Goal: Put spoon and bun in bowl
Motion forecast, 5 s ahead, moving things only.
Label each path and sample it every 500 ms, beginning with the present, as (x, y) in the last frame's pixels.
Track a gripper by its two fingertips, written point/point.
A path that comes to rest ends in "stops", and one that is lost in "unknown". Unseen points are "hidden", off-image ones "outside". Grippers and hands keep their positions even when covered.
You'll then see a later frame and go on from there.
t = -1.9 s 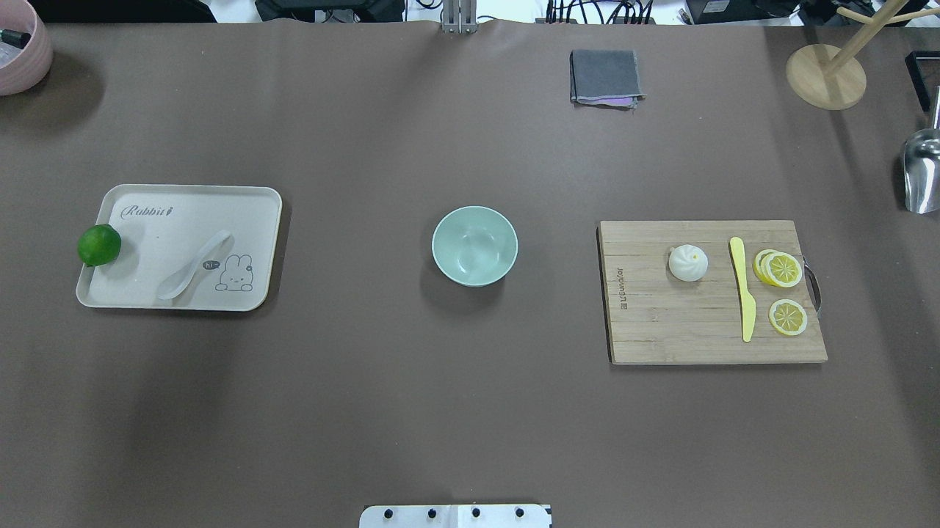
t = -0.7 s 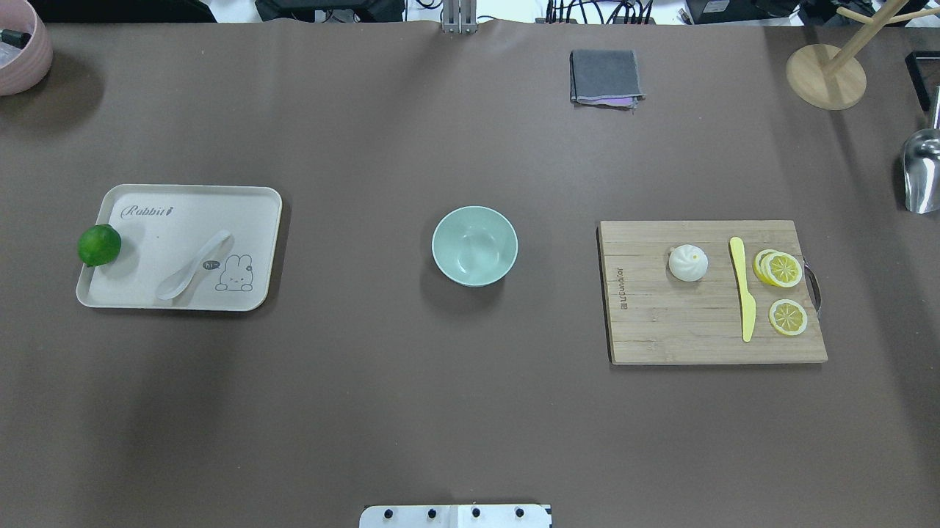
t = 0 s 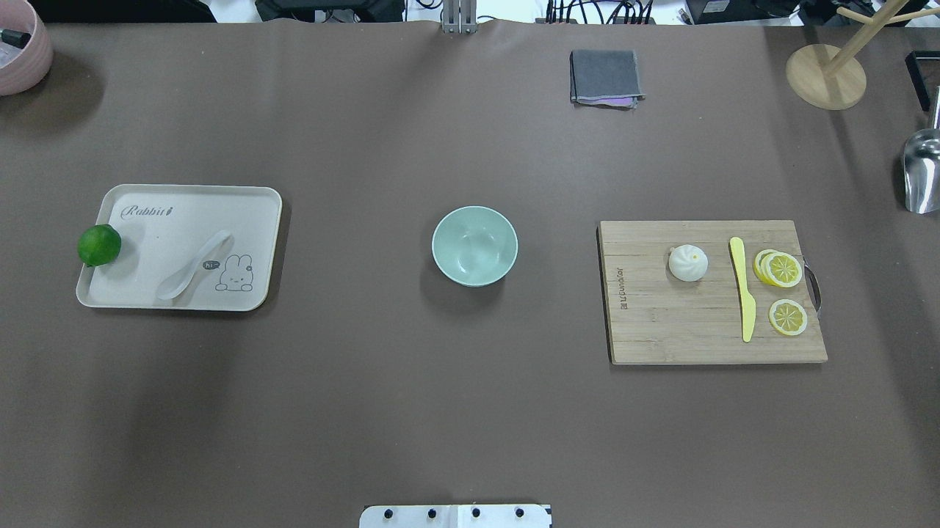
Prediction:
robot's left gripper: outside outside outside outside (110, 177)/(151, 201) (173, 222)/(213, 247) (187, 227)/(226, 251) (186, 232)/(222, 253) (190, 236)/(220, 254) (195, 243)/(221, 258) (202, 251)/(221, 263)
robot's right gripper: outside outside outside outside outside outside outside (911, 175)/outside (882, 172)/(931, 163) (864, 175)/(914, 166) (849, 174)/(900, 166)

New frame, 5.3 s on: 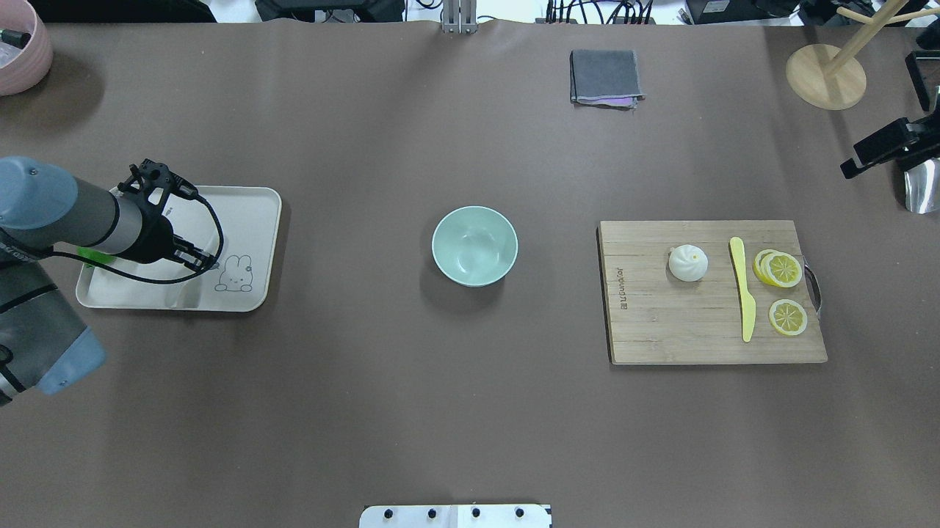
white ceramic spoon: (190, 268) (248, 220) (310, 180) (377, 165) (416, 158) (441, 155) (458, 175) (475, 212) (478, 229) (481, 237) (482, 238)
white steamed bun: (687, 263) (687, 263) (687, 263) (687, 263) (687, 263) (686, 255) (678, 231) (664, 209) (658, 205) (647, 201) (579, 201)
robot's left gripper: (208, 258)/(211, 259) (228, 223)/(231, 224) (324, 157)/(328, 156) (386, 146)/(390, 146) (427, 140)/(431, 139) (444, 137)/(449, 137) (471, 155)/(475, 155) (479, 195)/(483, 195) (481, 218)/(489, 218) (460, 216)/(507, 213) (384, 160)/(436, 160)
robot's right gripper: (845, 172)/(897, 165) (810, 166)/(864, 161) (721, 194)/(775, 189) (682, 248)/(735, 239) (674, 265)/(717, 257) (682, 257)/(692, 256) (674, 229)/(683, 228) (662, 209)/(669, 209) (656, 204)/(662, 204) (649, 201)/(655, 201) (581, 195)/(587, 195)

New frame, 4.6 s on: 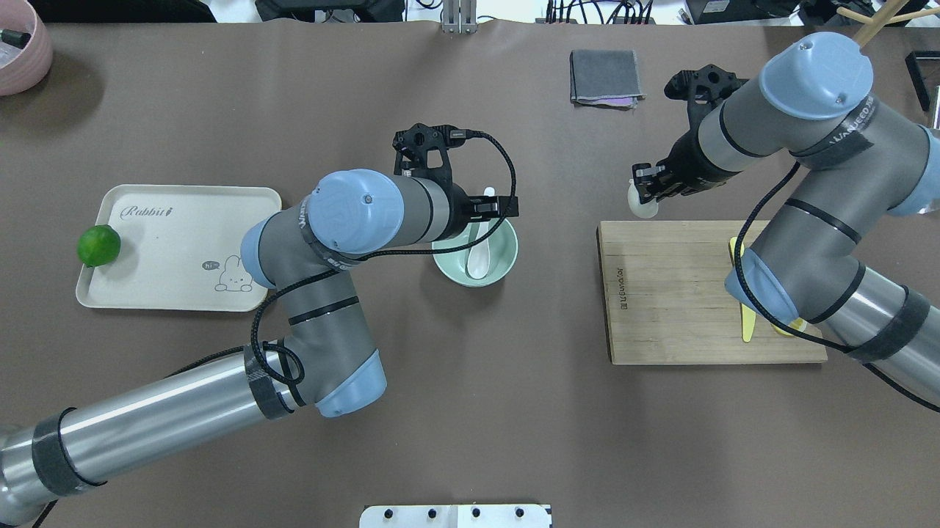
white steamed bun: (643, 199) (562, 202) (505, 224) (478, 231) (484, 256) (473, 264) stops
robot's left gripper: (454, 209)/(506, 206) (346, 140)/(398, 142) (141, 61)/(197, 69) (86, 47)/(143, 56) (74, 43)/(133, 53) (75, 43)/(134, 53) (57, 56)/(116, 66) outside/(12, 97) outside outside outside
robot's right gripper: (641, 198)/(647, 198) (562, 198)/(568, 198) (498, 225)/(504, 225) (461, 225)/(481, 227) (438, 214)/(495, 219) (452, 190)/(511, 195) (597, 130)/(654, 124) (823, 90)/(878, 72) outside outside outside

